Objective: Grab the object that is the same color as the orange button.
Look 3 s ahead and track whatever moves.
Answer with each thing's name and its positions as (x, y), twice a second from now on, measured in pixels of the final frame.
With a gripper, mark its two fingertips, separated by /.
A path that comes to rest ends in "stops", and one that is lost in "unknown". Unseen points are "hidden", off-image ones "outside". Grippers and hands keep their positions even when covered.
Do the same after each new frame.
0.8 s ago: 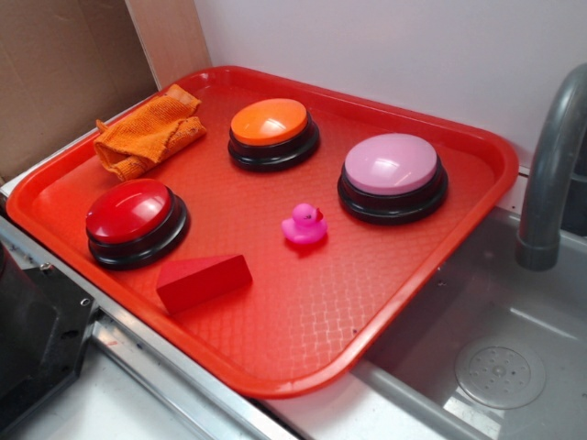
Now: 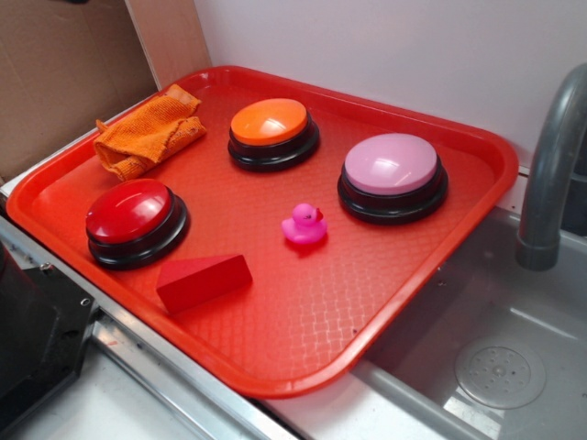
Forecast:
robot's right gripper: outside/(65, 9) (42, 56)/(89, 67) (95, 100)/(143, 112) (74, 109)/(121, 122) (66, 108)/(114, 115) (101, 153)/(145, 160) (134, 162)/(158, 164)

